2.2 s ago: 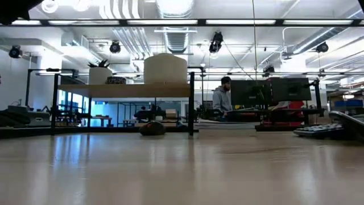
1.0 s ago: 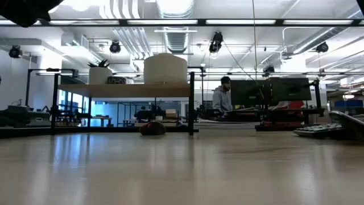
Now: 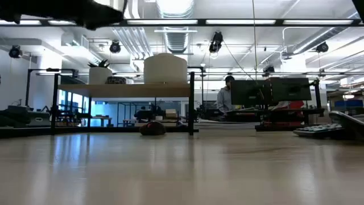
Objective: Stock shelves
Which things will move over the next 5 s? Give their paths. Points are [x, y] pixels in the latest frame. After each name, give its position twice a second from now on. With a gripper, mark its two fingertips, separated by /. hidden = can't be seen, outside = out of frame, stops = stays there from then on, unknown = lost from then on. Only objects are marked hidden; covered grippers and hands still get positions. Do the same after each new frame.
red and black scissors: hidden [163, 10] [172, 31] [170, 40] [170, 46] [172, 48] stops
left gripper: [123, 17]/[121, 14] [126, 55]/[123, 52] [129, 63]/[126, 60] [130, 61]/[127, 59] [130, 60]/[127, 58] [130, 60]/[127, 58] [130, 58]/[127, 55] [127, 49]/[125, 45] [125, 41]/[121, 38] outside outside
right gripper: outside [161, 11]/[164, 12] [168, 32]/[172, 35] [165, 41]/[170, 43] [163, 42]/[170, 48] [163, 27]/[173, 37] [169, 10]/[178, 14] [178, 3]/[184, 3] [187, 16]/[191, 17] [207, 45]/[211, 46] [232, 85]/[238, 87]

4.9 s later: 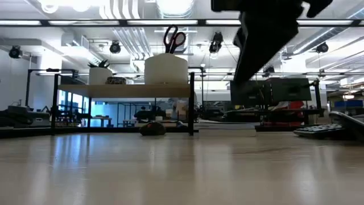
white magazine holder: hidden hidden hidden hidden hidden hidden hidden [1, 60] [39, 69] [78, 83] [148, 88]
right gripper: [234, 84]/[239, 85] [226, 92]/[233, 95] [213, 82]/[221, 87] [199, 73]/[208, 79] [185, 63]/[196, 72] [185, 63]/[196, 72] [185, 64]/[196, 72] [191, 63]/[200, 70] [220, 53]/[226, 57] [239, 39]/[245, 42] [262, 28]/[267, 31]

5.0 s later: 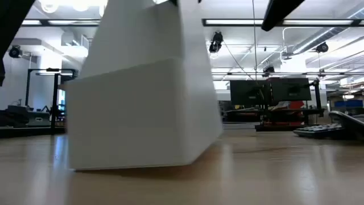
white magazine holder: [148, 88] [169, 81] [170, 84] [171, 87] [172, 89] [172, 89] [172, 89] [173, 89] [195, 86] [232, 83] [263, 80]
left gripper: [176, 5]/[200, 2] outside outside outside outside outside [94, 46]/[133, 26] [111, 57]/[151, 22] [140, 61]/[181, 44] [187, 66]/[217, 60] [227, 68]/[243, 67]
right gripper: [262, 28]/[267, 31] [276, 22]/[282, 24] [275, 22]/[281, 24] [274, 21]/[280, 24] [271, 21]/[277, 23] [262, 21]/[268, 24] [254, 22]/[259, 24] [250, 22]/[255, 25] [265, 25]/[271, 28] [277, 34]/[283, 37] [287, 47]/[293, 50]

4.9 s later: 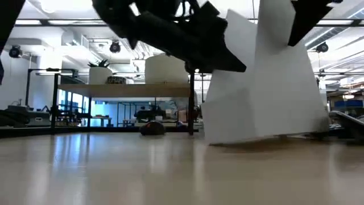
white magazine holder: [264, 80] [259, 83] [262, 83] [257, 84] [257, 84] [258, 84] [276, 85] [297, 86] [286, 89] [275, 92] [275, 92]
left gripper: [227, 70]/[246, 69] [223, 59]/[231, 58] [224, 58]/[231, 56] [228, 48]/[236, 45] [192, 63]/[198, 59] [199, 102]/[203, 98] [236, 124]/[238, 120] [251, 128]/[253, 124] [205, 119]/[207, 116] [158, 110]/[160, 108] [154, 111]/[156, 108]
right gripper: [286, 43]/[292, 46] [293, 66]/[299, 69] [290, 78]/[296, 81] [326, 85]/[331, 87] [327, 68]/[333, 70] [321, 49]/[327, 52] [316, 71]/[323, 75] [309, 114]/[320, 116] [287, 108]/[312, 104] [264, 101]/[304, 92] [221, 107]/[239, 105]

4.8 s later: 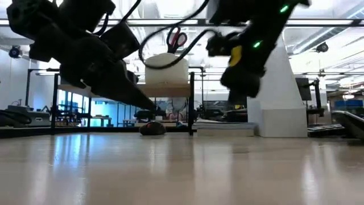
pink book: [225, 123] [225, 123] [225, 124] [229, 131] [230, 133] [228, 132] [220, 122] [216, 90] [235, 48] [271, 17] [289, 10]
left gripper: [155, 112]/[156, 108] [154, 111]/[155, 108] [153, 113]/[155, 109] [170, 107]/[172, 103] [184, 121]/[187, 118] [183, 130]/[187, 127] [182, 138]/[187, 136] [168, 132]/[173, 129] [147, 122]/[151, 119] [142, 123]/[146, 120] [143, 123]/[147, 120]
right gripper: [230, 104]/[250, 98] [208, 113]/[223, 116] [219, 128]/[226, 118] [246, 112]/[251, 116] [264, 105]/[278, 122] [256, 114]/[273, 135] [238, 106]/[249, 123] [223, 79]/[221, 89] [232, 36]/[229, 42] [253, 6]/[250, 11] outside

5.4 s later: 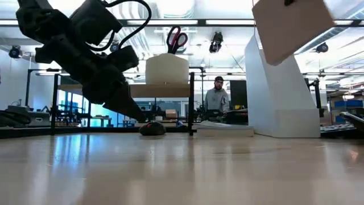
pink book: [292, 18] [280, 26] [270, 46] [274, 74] [275, 79] [275, 81] [274, 87] [271, 88] [268, 88] stops
left gripper: [144, 122]/[148, 120] [145, 120]/[149, 117] [145, 120]/[149, 117] [145, 120]/[149, 117] [145, 120]/[149, 117] [145, 120]/[149, 117] [145, 120]/[149, 117] [147, 118]/[151, 115] [150, 115]/[153, 112] [145, 118]/[149, 115] [141, 121]/[145, 118]
right gripper: [289, 1]/[286, 5] [275, 13]/[278, 17] [260, 33]/[265, 38] [262, 54]/[267, 58] [262, 56]/[267, 60] [262, 59]/[270, 62] [264, 70]/[279, 71] [252, 53]/[266, 54] [237, 30]/[246, 31] [226, 60]/[232, 62] [214, 91]/[218, 93]

